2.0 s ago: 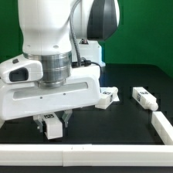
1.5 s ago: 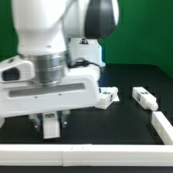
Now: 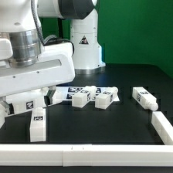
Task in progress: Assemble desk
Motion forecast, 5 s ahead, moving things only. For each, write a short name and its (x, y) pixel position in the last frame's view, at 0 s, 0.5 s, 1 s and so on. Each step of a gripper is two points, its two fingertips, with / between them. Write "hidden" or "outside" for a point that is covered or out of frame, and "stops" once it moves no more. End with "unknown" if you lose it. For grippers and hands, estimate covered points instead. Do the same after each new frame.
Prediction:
white desk top: (24, 98) (24, 98) (24, 98) (24, 98) (24, 98) (24, 98) (24, 98) (26, 97) (32, 96) (43, 78) (85, 88)
gripper: (13, 112)/(44, 105) (6, 99)/(35, 93) (5, 95)/(33, 92) (8, 91)/(35, 90) outside/(21, 90) outside/(19, 91) outside outside/(3, 103) outside outside (41, 95)/(43, 95)

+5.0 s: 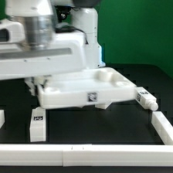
white desk top: (85, 88) (94, 97) (106, 114) (110, 123) (114, 130) (114, 131) stops
gripper: (41, 95)/(43, 95) (45, 100)/(47, 100) (56, 118)/(59, 118) (60, 126)/(62, 126) (60, 137)/(63, 137) (60, 137)/(63, 138) (55, 124)/(79, 125) (52, 107)/(85, 107) (77, 92)/(107, 93) (70, 89)/(100, 90) (95, 90)/(124, 91)

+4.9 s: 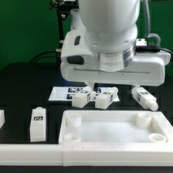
white desk leg: (145, 98) (145, 98) (145, 98) (145, 98) (145, 98) (145, 98) (146, 98) (155, 95) (154, 97) (149, 99) (145, 100)
gripper: (97, 90)/(127, 91) (112, 82)/(141, 81) (118, 80)/(144, 73) (134, 87)/(156, 81) (134, 91)/(157, 87) (139, 103)/(160, 99) (144, 102)/(154, 100) (159, 98)/(165, 95) (163, 100)/(164, 95) (161, 101)/(158, 95) (159, 101)/(152, 97)

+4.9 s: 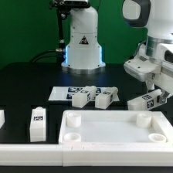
white desk leg: (146, 101) (141, 99) (140, 100) (140, 102) stops
gripper: (160, 101)/(153, 97) (153, 96)/(144, 93) (154, 97)/(137, 92) (166, 86)/(148, 80) (166, 87)/(150, 81) (156, 87)/(150, 80) (146, 88)/(154, 83) (142, 85)/(161, 85) (129, 88)/(155, 92) (128, 88)/(152, 95) (123, 90)/(144, 95)

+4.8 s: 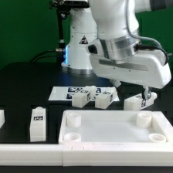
white desk leg: (140, 102) (140, 102) (140, 102) (140, 102) (139, 98) (139, 95) (140, 88) (143, 73) (144, 71) (161, 70) (171, 77)
gripper: (123, 92)/(145, 97) (119, 90)/(140, 95) (116, 95)/(137, 99) (120, 96)/(142, 100) (125, 100)/(146, 106) (130, 100)/(140, 103) (130, 82)/(140, 83) (130, 63)/(143, 61) (139, 62)/(152, 60) (143, 52)/(159, 50) outside

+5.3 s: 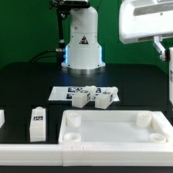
white desk leg: (171, 80) (166, 90) (160, 99) (162, 106) (161, 110) (161, 113) stops
gripper: (169, 59)/outside (151, 70)/(166, 70) (153, 77)/(168, 76) (155, 85)/(170, 84) (154, 90)/(169, 90) (151, 92)/(170, 92) (141, 90)/outside (146, 94)/outside (155, 94)/(171, 95) (152, 94)/(164, 97) (157, 94)/(164, 98)

